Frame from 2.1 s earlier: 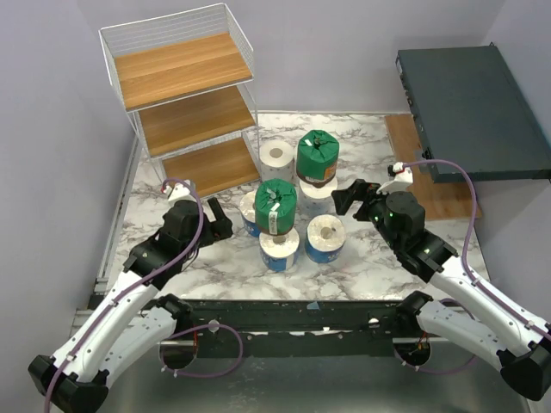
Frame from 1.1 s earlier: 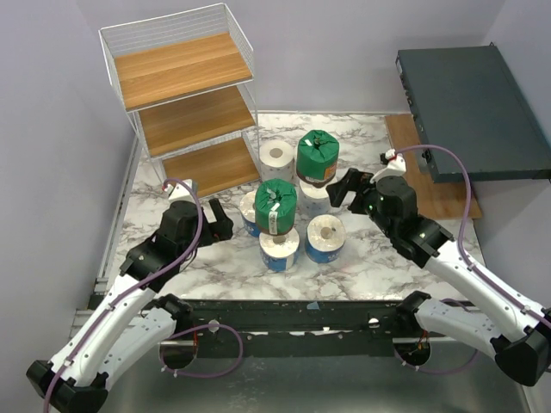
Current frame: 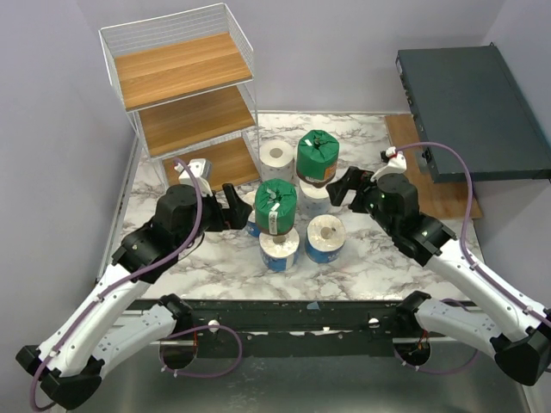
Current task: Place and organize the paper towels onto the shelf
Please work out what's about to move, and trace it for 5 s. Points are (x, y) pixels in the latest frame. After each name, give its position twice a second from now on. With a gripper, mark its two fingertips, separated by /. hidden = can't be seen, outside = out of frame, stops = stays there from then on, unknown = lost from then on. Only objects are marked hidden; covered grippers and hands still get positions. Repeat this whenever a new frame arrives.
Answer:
green-wrapped roll with white label strip: (275, 207) (275, 207) (275, 207) (275, 207) (275, 207) (275, 208) (272, 210) (252, 197) (222, 171) (200, 139) (189, 96)
robot's left gripper: (220, 206)/(250, 207) (236, 198)/(266, 197) (245, 196)/(271, 195) (250, 197)/(274, 197) (254, 198)/(272, 199) (253, 199)/(273, 200) (259, 200)/(267, 200) (242, 192)/(250, 192) (194, 175)/(202, 172) (174, 133)/(183, 130) (162, 95)/(172, 92)
robot's right gripper: (329, 185)/(357, 189) (324, 190)/(351, 192) (322, 194)/(349, 194) (323, 194)/(350, 194) (323, 195)/(350, 195) (323, 195)/(350, 195) (323, 195)/(350, 196) (323, 196)/(350, 196) (321, 195)/(348, 195) stops

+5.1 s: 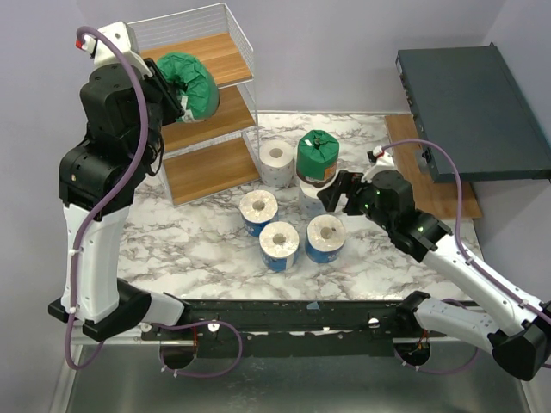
green-wrapped roll with white label strip: (187, 87) (173, 58) (191, 60) (195, 61) (196, 60) (194, 59) (195, 59) (195, 60) (194, 61) (190, 63) (188, 61)
robot's left gripper: (158, 89)/(168, 86) (146, 62)/(156, 57) (164, 62)/(173, 58) (169, 63)/(177, 58) (170, 63)/(178, 59) (169, 62)/(178, 57) (169, 62)/(178, 57) (167, 63)/(181, 56) (166, 64)/(187, 54) (163, 66)/(191, 52) (158, 63)/(191, 46)
robot's right gripper: (319, 193)/(346, 193) (296, 172)/(318, 168) (256, 139)/(279, 121) (220, 126)/(244, 100) (188, 112)/(219, 84) (183, 96)/(217, 73) (185, 100)/(219, 76) (184, 92)/(219, 69) (180, 91)/(215, 68) (177, 91)/(212, 68) (175, 88)/(210, 65)

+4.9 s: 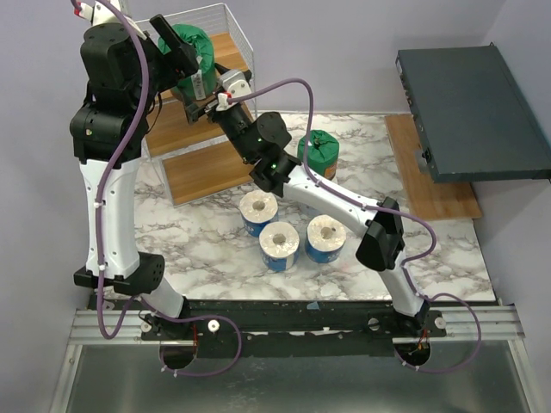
green-wrapped roll with white label strip: (188, 62) (187, 59) (186, 59) (185, 59) (185, 59) (185, 59) (185, 58) (186, 56) (187, 54) stops
robot's left gripper: (160, 64)/(191, 48) (157, 63)/(192, 44) (148, 74)/(183, 55) (139, 100)/(174, 82) (141, 144)/(172, 129) (155, 174)/(174, 164) (165, 212)/(182, 203) (175, 218)/(192, 210) (179, 219)/(196, 211) (180, 217)/(197, 208) (172, 182)/(198, 171)
robot's right gripper: (175, 89)/(210, 66) (174, 85)/(209, 63) (171, 86)/(206, 65) (170, 86)/(205, 68) (182, 84)/(217, 68) (196, 77)/(211, 71) (184, 92)/(206, 83) (187, 83)/(212, 75) (195, 69)/(222, 62) (195, 78)/(226, 69) (237, 88)/(268, 79)

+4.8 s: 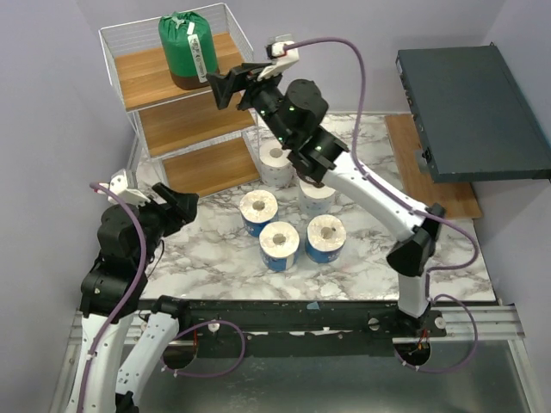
green-wrapped roll with white label strip: (189, 51) (189, 51) (189, 51) (189, 51) (189, 51) (189, 50) (192, 48) (198, 42) (207, 34) (212, 29) (212, 28)
robot's left gripper: (175, 204)/(196, 194) (178, 134)/(207, 124) (171, 82)/(210, 72) (176, 60)/(216, 50) (180, 63)/(219, 52) (165, 72)/(204, 60) (175, 71)/(213, 61) (182, 63)/(218, 53) (194, 53)/(229, 44) (197, 49)/(232, 40) (190, 49)/(227, 40)
robot's right gripper: (207, 75)/(239, 65) (269, 145)/(296, 137) (296, 192)/(321, 183) (305, 206)/(329, 196) (307, 210)/(331, 200) (309, 213)/(333, 203) (308, 215)/(332, 204) stops

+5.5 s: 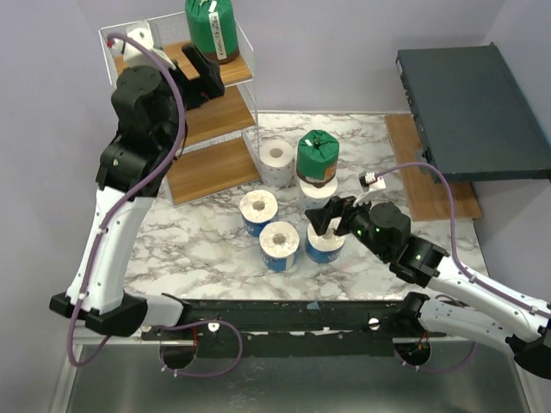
robot's left gripper: (177, 76)/(216, 64) (205, 174)/(240, 170) (211, 216)/(241, 212) (213, 224)/(241, 220) (217, 225)/(245, 221) (220, 226)/(248, 222) (223, 226)/(251, 223) stops
robot's right gripper: (307, 210)/(333, 204) (306, 170)/(336, 176) (320, 146)/(348, 156) (314, 144)/(343, 150) (321, 142)/(346, 149) (318, 146)/(339, 152) (317, 147)/(336, 152) (318, 149)/(332, 153) (317, 132)/(330, 136) (313, 132)/(341, 143) (323, 137)/(343, 149)

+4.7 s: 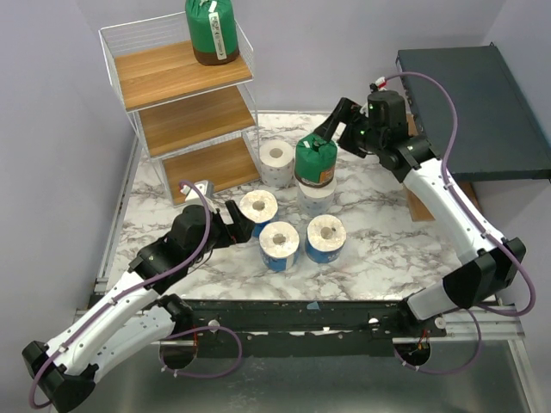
green-wrapped roll with orange label: (316, 160) (316, 160) (316, 160) (316, 160) (316, 160) (315, 161) (311, 157) (295, 132) (259, 115) (241, 107) (223, 100)
robot's left gripper: (226, 227)/(254, 223) (228, 227)/(255, 222) (229, 227)/(256, 223) (231, 227)/(258, 223) (231, 227)/(258, 223) (232, 228)/(259, 224) (231, 228)/(258, 224) (224, 219)/(252, 215) (195, 193)/(226, 187) (169, 153)/(208, 155) (180, 124)/(225, 138)
robot's right gripper: (317, 132)/(340, 143) (322, 135)/(340, 147) (321, 147)/(339, 157) (322, 152)/(341, 161) (318, 154)/(336, 162) (319, 156)/(333, 161) (320, 158)/(331, 163) (311, 132)/(321, 136) (272, 115)/(281, 119) (255, 108)/(264, 113) (238, 99)/(247, 105)

